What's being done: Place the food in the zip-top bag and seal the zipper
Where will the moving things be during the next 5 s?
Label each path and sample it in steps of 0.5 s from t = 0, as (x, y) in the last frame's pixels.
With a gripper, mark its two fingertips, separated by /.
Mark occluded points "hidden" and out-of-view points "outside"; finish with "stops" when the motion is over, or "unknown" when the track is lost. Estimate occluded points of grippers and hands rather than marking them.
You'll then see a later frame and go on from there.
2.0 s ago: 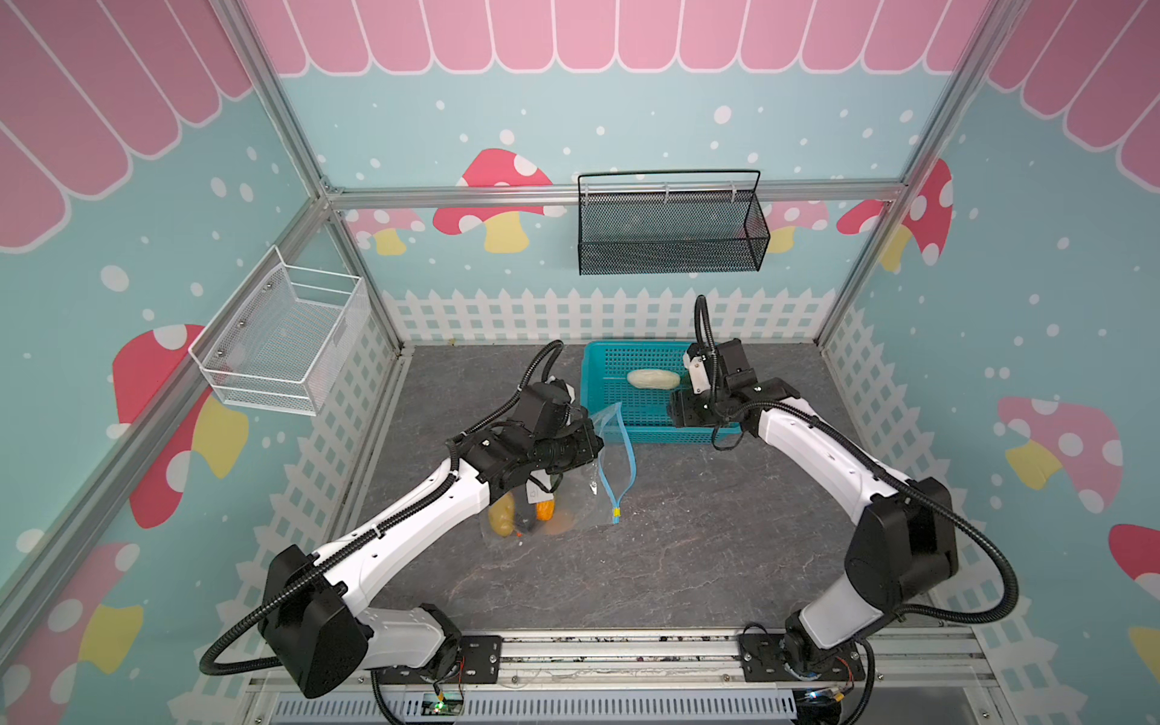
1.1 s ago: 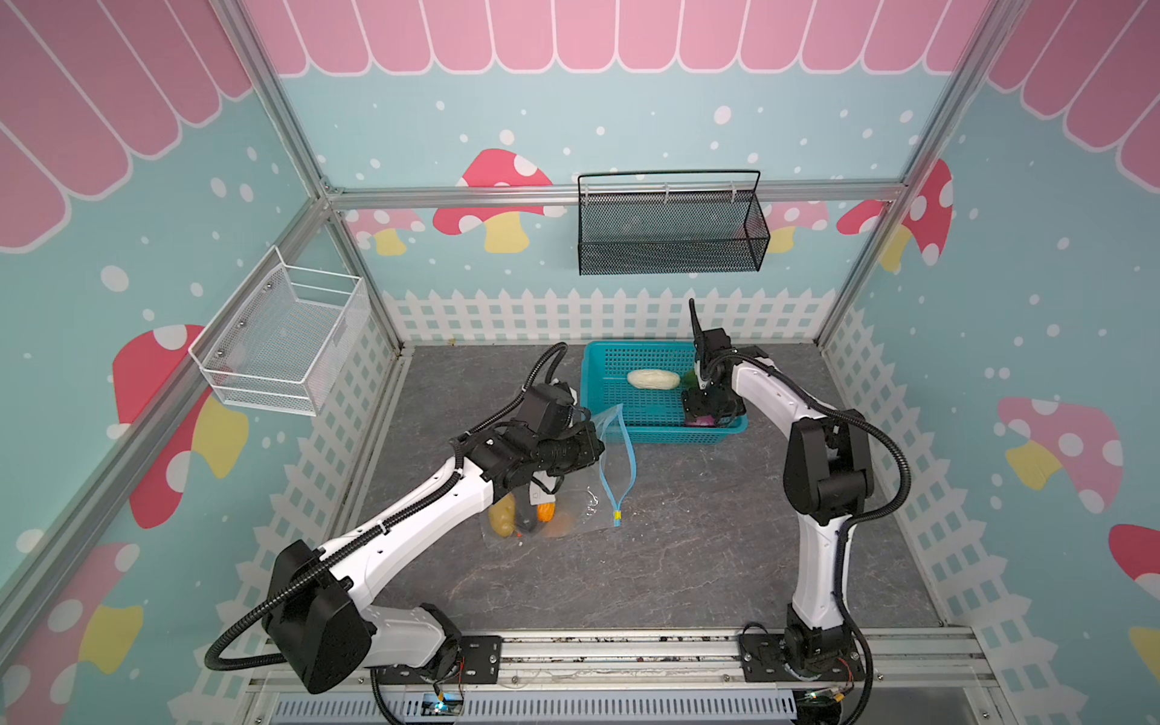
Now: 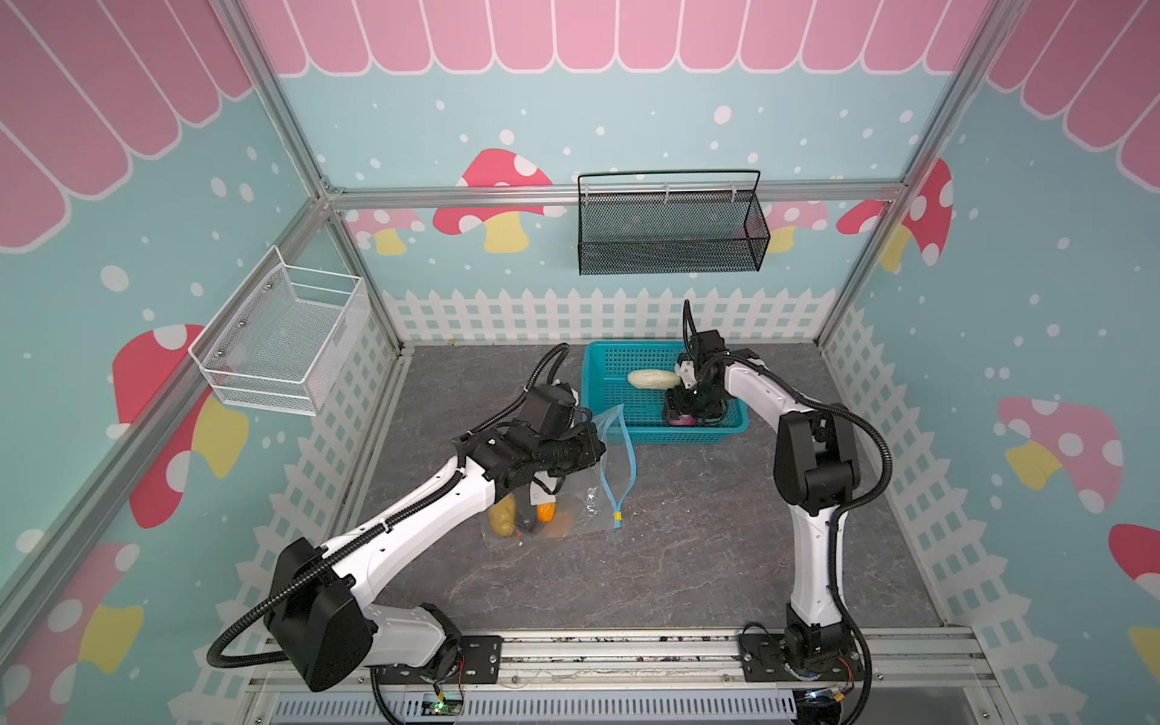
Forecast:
purple onion: (683, 415) (673, 403) (680, 391) (651, 424) (628, 443) (619, 459) (617, 459) (615, 457) (613, 457) (570, 475) (564, 480)
robot's right gripper: (665, 416)/(693, 415) (656, 396)/(683, 398) (665, 389)/(692, 392) (646, 432)/(669, 429) (614, 444)/(635, 439) (601, 463)/(623, 457) (604, 464)/(628, 457) (605, 466)/(630, 458) (603, 465)/(627, 457) (601, 465)/(628, 457) (610, 456)/(636, 448)

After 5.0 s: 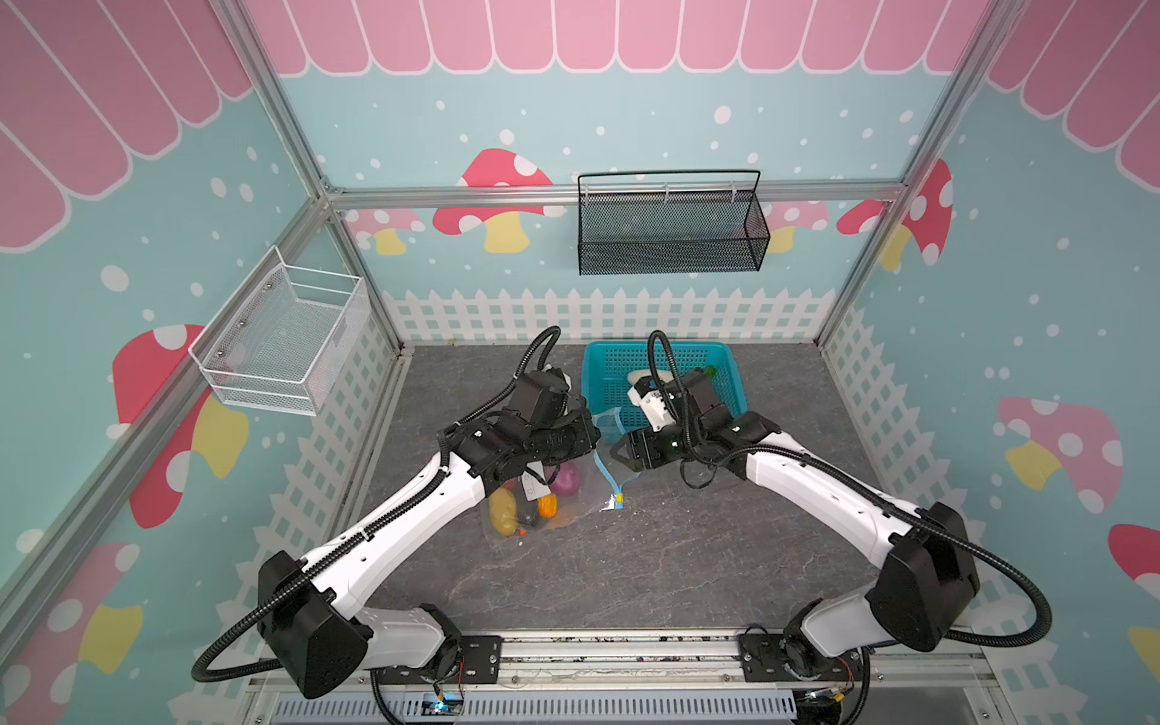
dark round avocado: hidden (707, 402) (705, 403) (700, 405) (692, 406) (685, 406) (679, 405) (673, 403) (668, 399) (672, 395) (672, 414)
robot's right gripper: (613, 452)/(639, 444) (683, 396)/(712, 393) (683, 403)/(714, 399) (681, 400)/(715, 397) (675, 404)/(702, 402) (671, 404)/(697, 403) (668, 403)/(691, 403) (661, 403)/(682, 403) (656, 397)/(676, 398) (661, 390)/(680, 390) (669, 414)/(687, 413)

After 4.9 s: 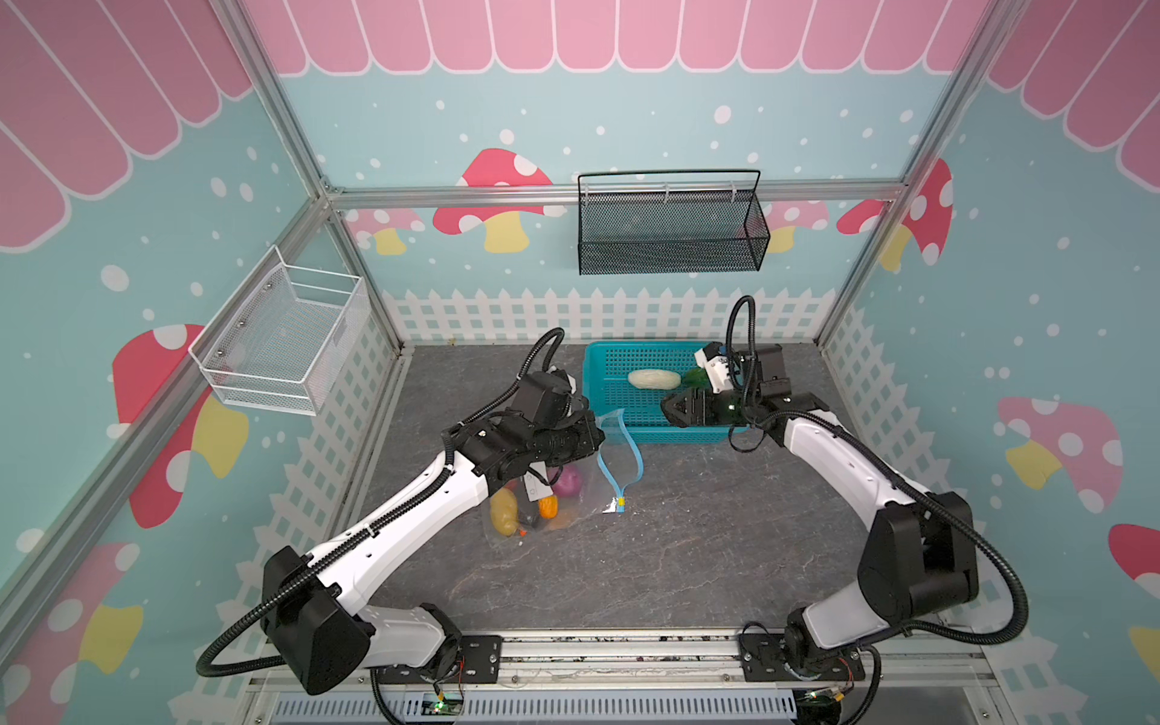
dark round avocado: (676, 408) (655, 438) (629, 457) (627, 458) (625, 459) (610, 467) (593, 477) stops
robot's right gripper: (668, 406)/(686, 406) (643, 437)/(659, 432) (621, 457)/(638, 450) (615, 457)/(632, 449) (615, 461)/(633, 451) (613, 462)/(635, 451) (616, 458)/(639, 447) (640, 419)/(665, 418) (641, 386)/(669, 389) (647, 375)/(677, 375) (646, 362)/(676, 361)

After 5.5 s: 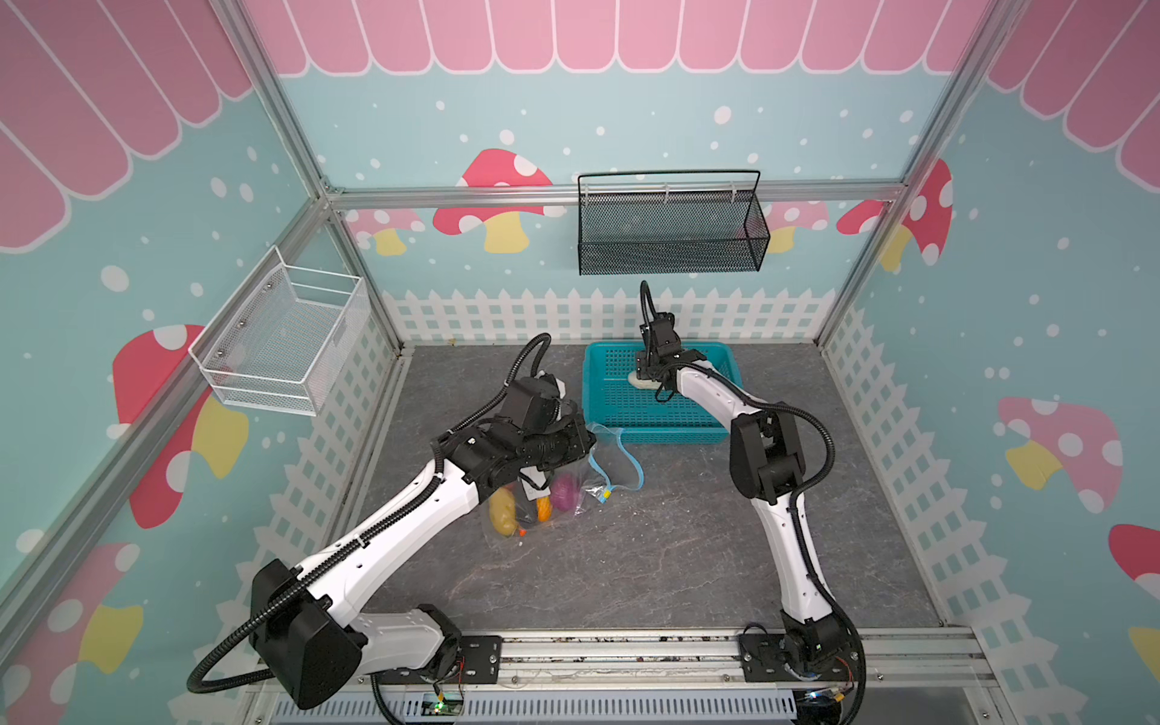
white radish with green leaves: (658, 379) (658, 384) (660, 391) (662, 397) stops
robot's right gripper: (645, 361)/(675, 360) (646, 368)/(675, 365) (648, 377)/(678, 374) (652, 382)/(682, 379) (655, 388)/(685, 386) (662, 395)/(694, 393) (668, 386)/(697, 397) (657, 390)/(684, 402) (658, 390)/(679, 398) stops

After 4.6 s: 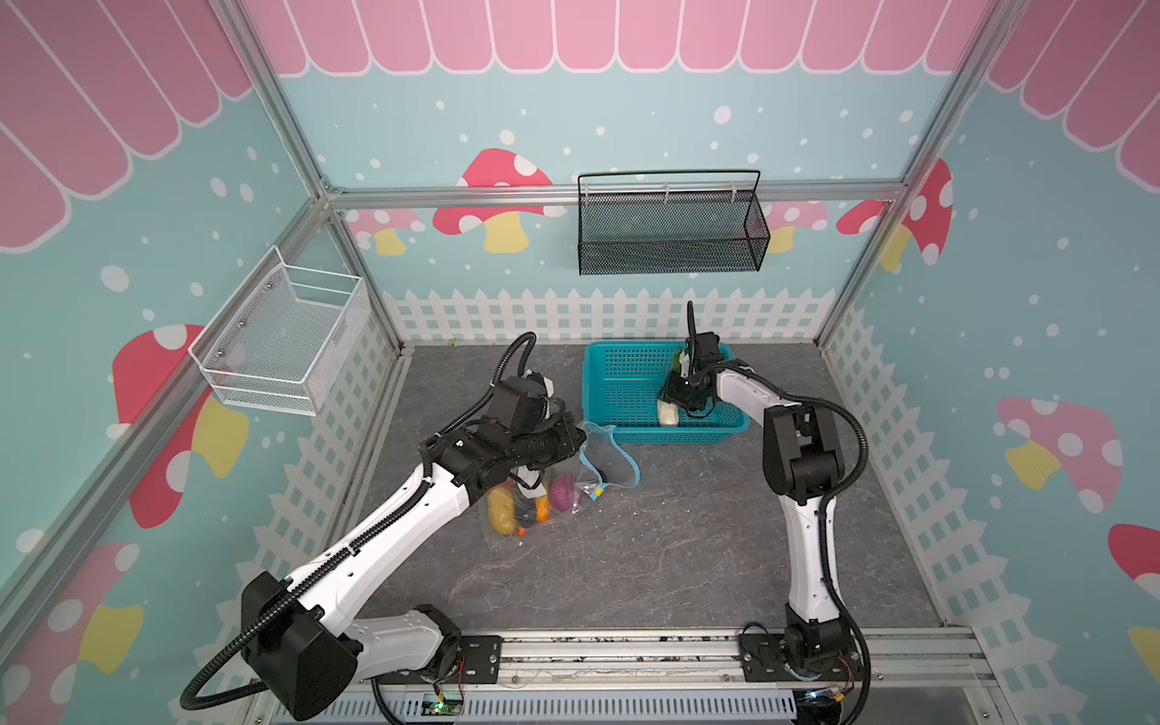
white radish with green leaves: (671, 397) (671, 397) (674, 384) (638, 395) (617, 414) (607, 428) (601, 437) (593, 444) (591, 447) (585, 449) (577, 452)
robot's right gripper: (659, 395)/(673, 401) (660, 393)/(672, 398) (664, 380)/(675, 383) (629, 383)/(635, 380) (608, 418)/(613, 409) (599, 430)/(605, 420) (592, 442)/(598, 429) (582, 449)/(588, 433) (575, 448)/(580, 435) (565, 447)/(569, 437) (562, 447)/(566, 436)

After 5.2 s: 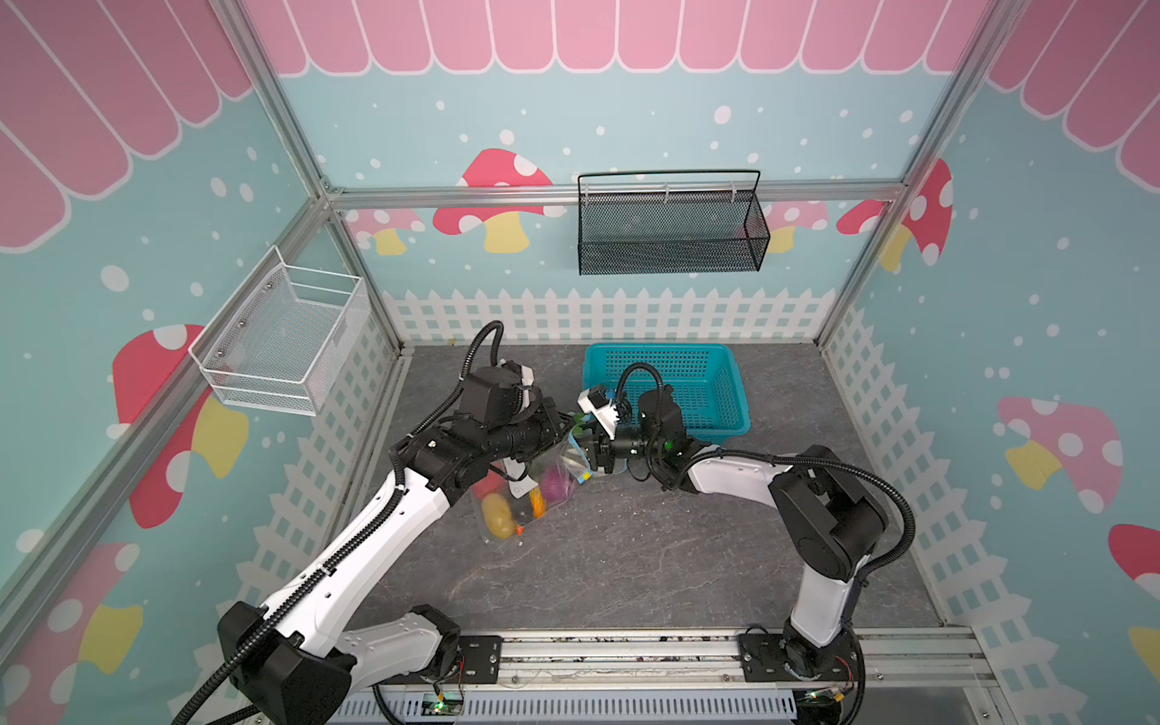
teal plastic basket: (663, 390) (663, 390) (663, 390) (663, 390) (663, 390) (663, 390) (663, 390) (663, 390) (663, 387) (659, 373) (656, 364)
robot's right gripper: (558, 449)/(562, 438) (556, 456)/(564, 438) (572, 460)/(589, 426) (610, 453)/(639, 417) (595, 447)/(599, 442) (570, 455)/(572, 453) (582, 450)/(590, 442) (655, 476)/(670, 473) (648, 442)/(664, 440) (644, 414)/(660, 412) (643, 424)/(658, 427)

